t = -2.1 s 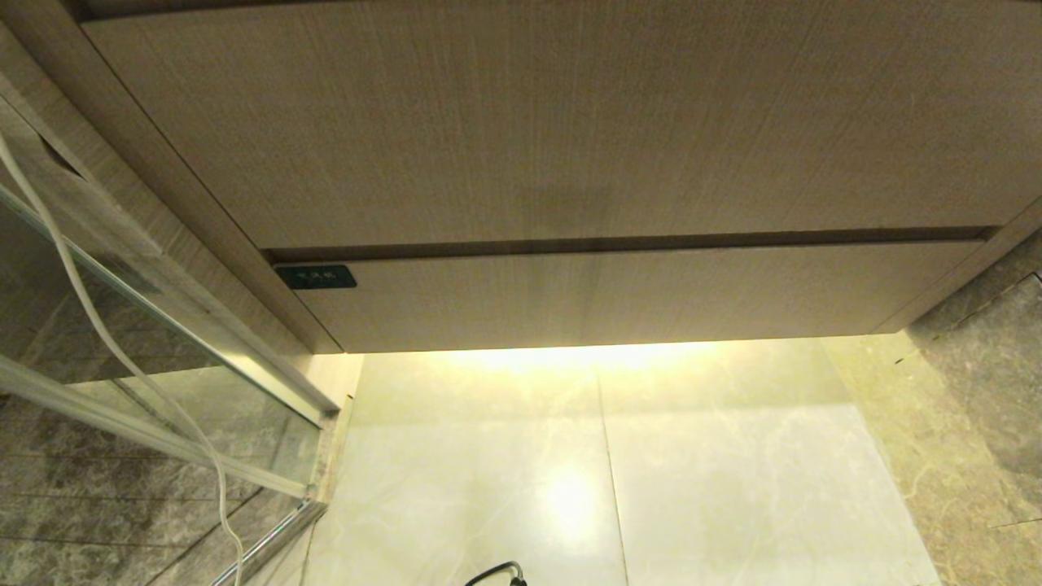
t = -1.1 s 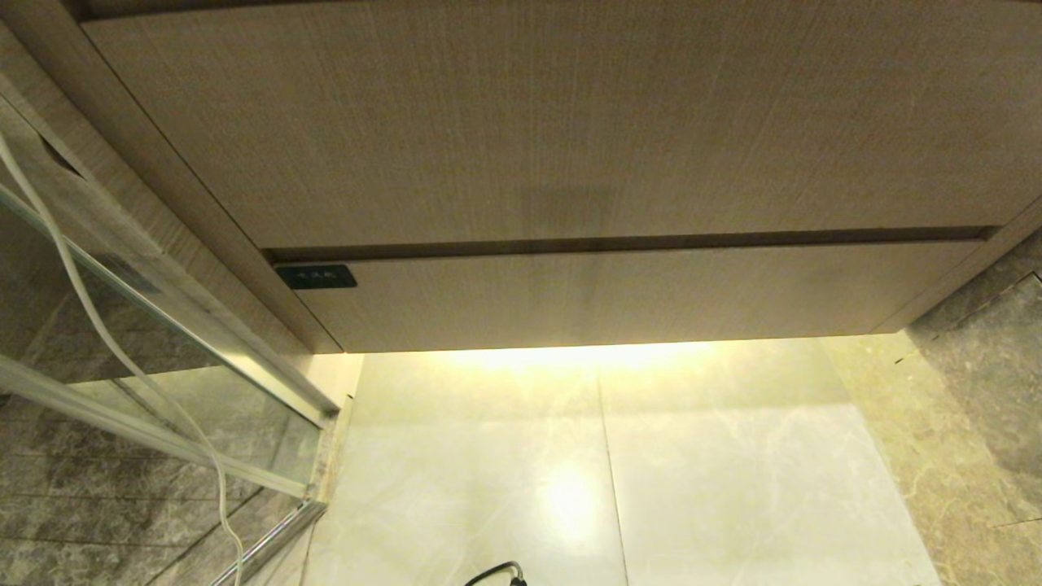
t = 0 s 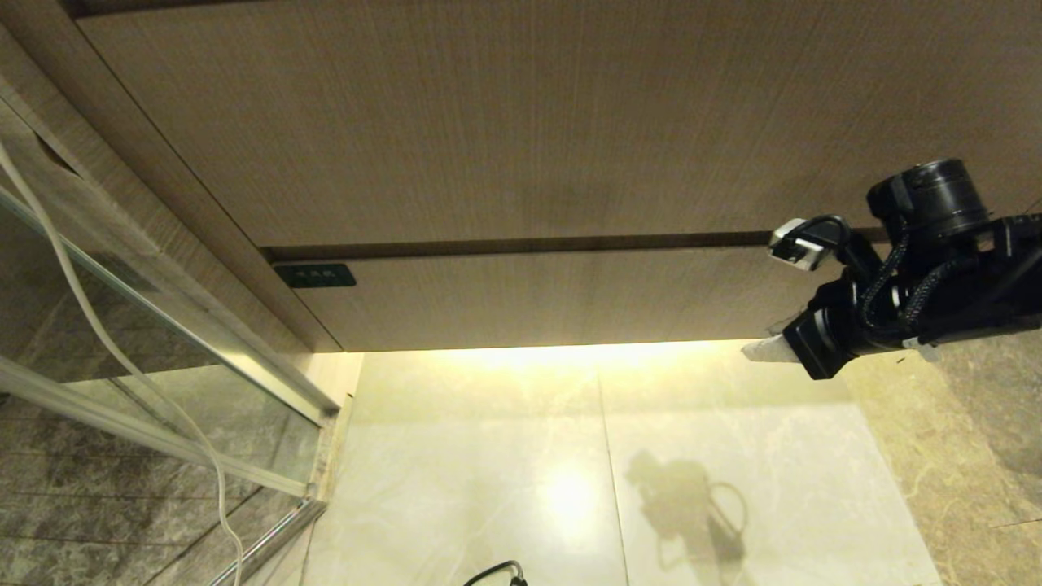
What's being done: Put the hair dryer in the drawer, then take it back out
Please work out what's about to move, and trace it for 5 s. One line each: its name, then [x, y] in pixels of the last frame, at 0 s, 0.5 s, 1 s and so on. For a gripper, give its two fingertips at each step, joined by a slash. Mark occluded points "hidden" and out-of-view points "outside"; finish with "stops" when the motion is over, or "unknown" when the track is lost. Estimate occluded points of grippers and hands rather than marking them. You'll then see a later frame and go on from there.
wooden drawer: [627, 293] [627, 293] [627, 293] [627, 293] [627, 293] [627, 293] [627, 301] [627, 321] [627, 330] [627, 334] [628, 347]
robot's right gripper: [744, 360]/[768, 337] [707, 342]/[717, 278] [705, 329]/[716, 254] [707, 342]/[717, 267] [701, 327]/[714, 252] [687, 309]/[701, 239] [685, 325]/[699, 259] [713, 384]/[723, 317] [728, 390]/[738, 320] [770, 388]/[787, 311] [834, 389]/[894, 344]

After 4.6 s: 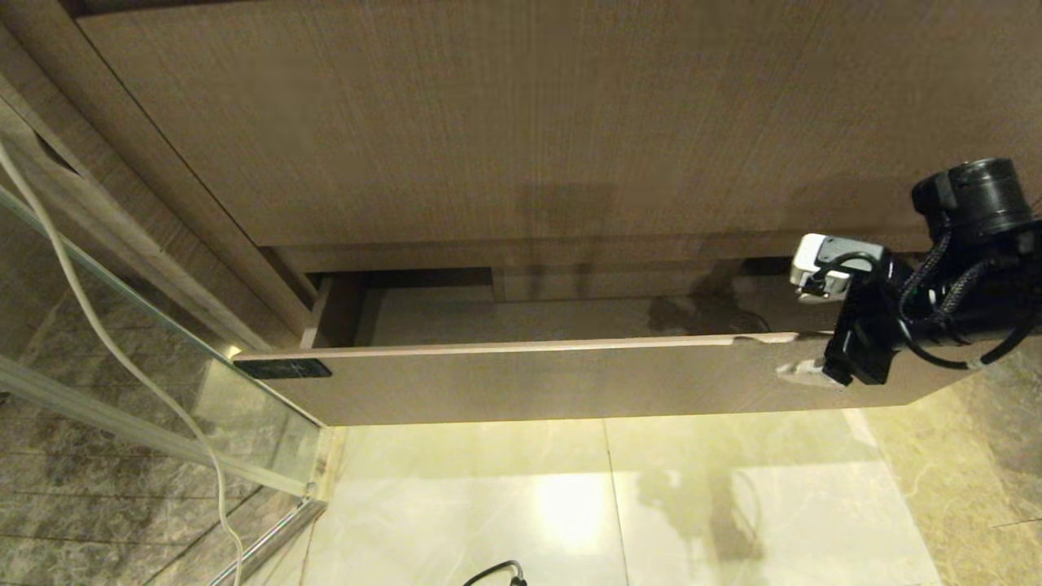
wooden drawer: [627, 335] [628, 350] [629, 366] [630, 385] [632, 400] [632, 410] stops
robot's right gripper: [778, 382]/[804, 307] [862, 395]/[920, 361] outside outside outside outside stops

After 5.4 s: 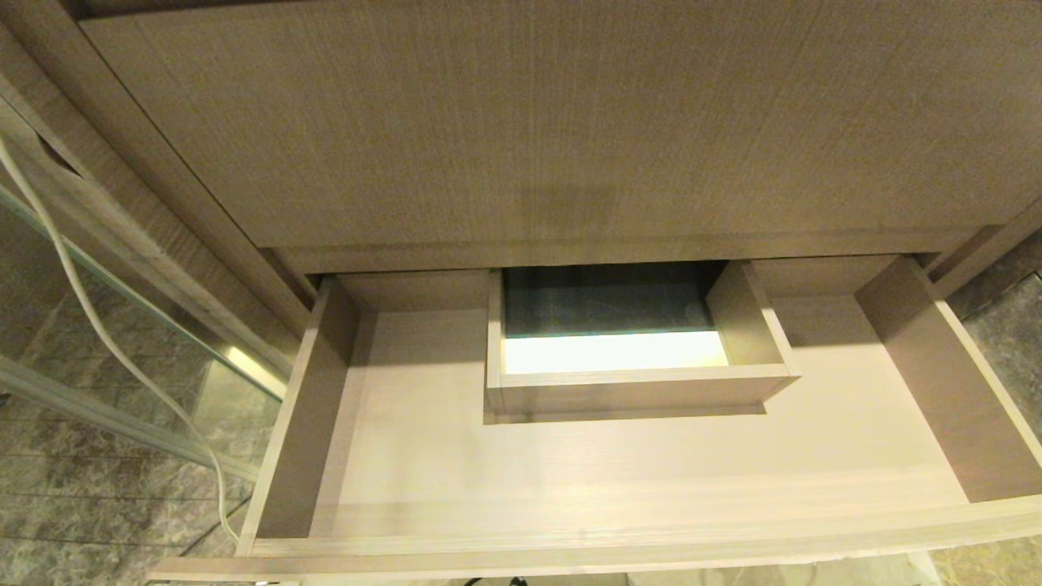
wooden drawer: [632, 418] [633, 421] [634, 437] [634, 453] [629, 461] [625, 468] [622, 474] [623, 493] [627, 526] [628, 544] [628, 563]
white hair dryer: hidden hidden hidden [960, 21] [924, 81] [893, 131] [882, 152] [900, 167] [930, 199] [950, 224] [970, 249]

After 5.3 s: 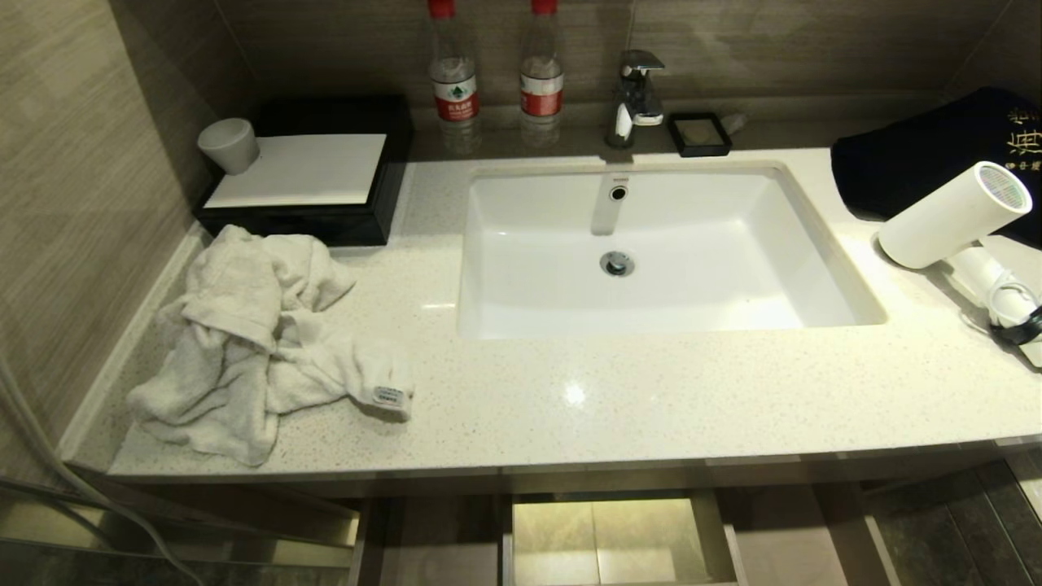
white hair dryer: [980, 262] [971, 270] [970, 270] [970, 270] [970, 270] [973, 270] [975, 270] [977, 269] [984, 273] [1021, 302] [1040, 351]
robot's right gripper: outside outside outside outside outside [973, 313]/[1034, 293] [933, 290]/[1005, 268] [923, 288]/[966, 275] [939, 284]/[966, 276] [984, 299]/[1015, 288] [1012, 390]/outside

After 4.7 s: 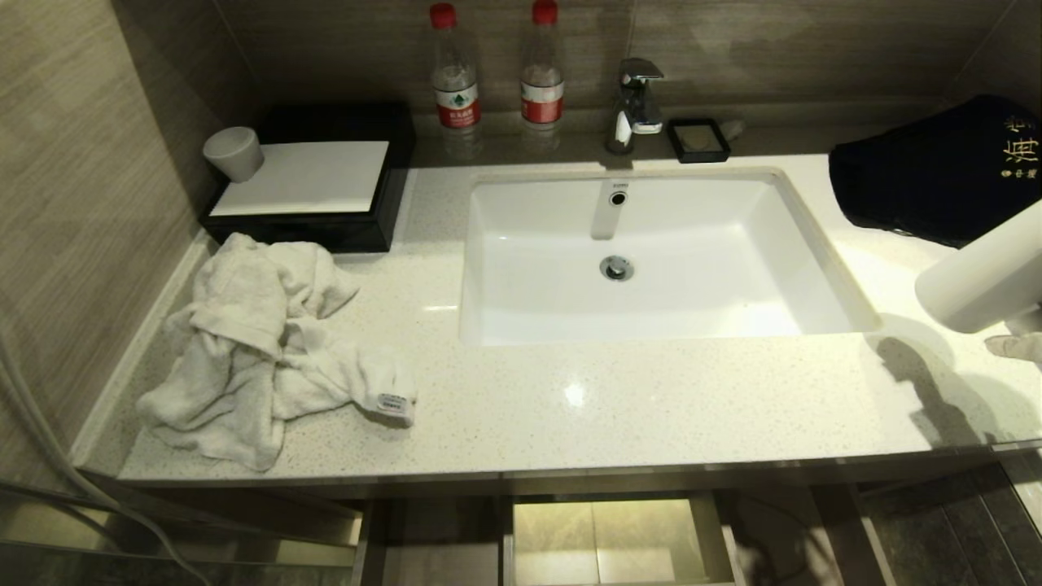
wooden drawer: [628, 575] [628, 575] [628, 575] [628, 575] [628, 575] [627, 554] [625, 531] [621, 494] [615, 461] stops
white hair dryer: [1039, 316] [1040, 372] [1040, 397] [1040, 412] [1040, 426] [1040, 437] [1040, 448] [1040, 466] [1040, 475] stops
robot's right gripper: [996, 353]/[1028, 341] [1022, 415]/outside outside outside outside outside outside outside outside stops

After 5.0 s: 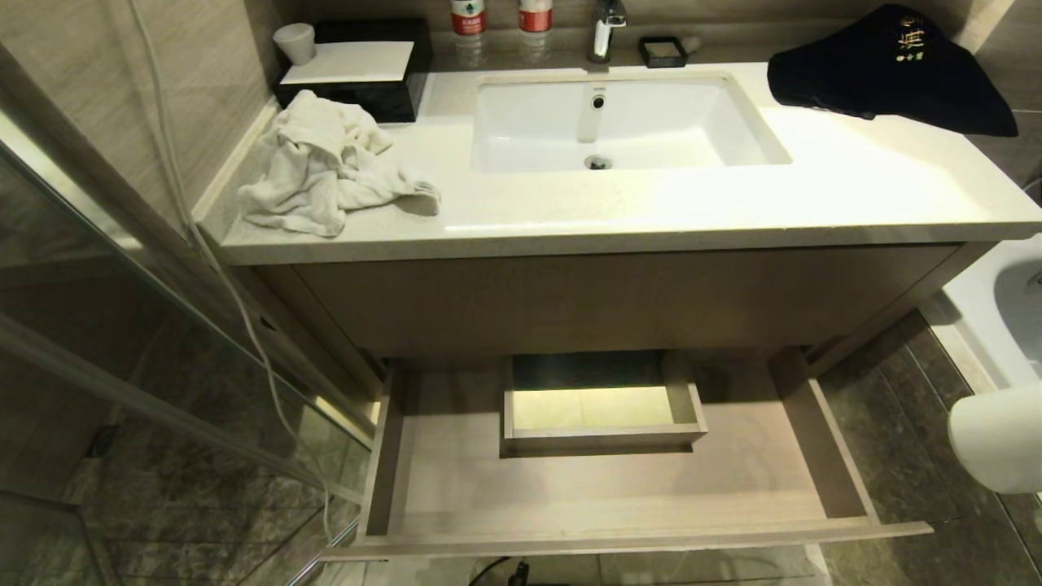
wooden drawer: [617, 454] [621, 445] [624, 436] [627, 426] [629, 413] [630, 403] stops
white hair dryer: [1040, 482] [1040, 498] [1040, 500] [1040, 500] [1040, 500] [1040, 500] [1029, 456] [1010, 388] [968, 362] [920, 346] [886, 337]
robot's right gripper: outside [1040, 551]/outside [1040, 555]/outside [1040, 554]/outside [1038, 556]/outside [1039, 552]/outside [1013, 556]/outside [977, 435]/[1007, 420] [912, 349]/[937, 340] [861, 352]/[882, 346] [822, 348]/[840, 342]

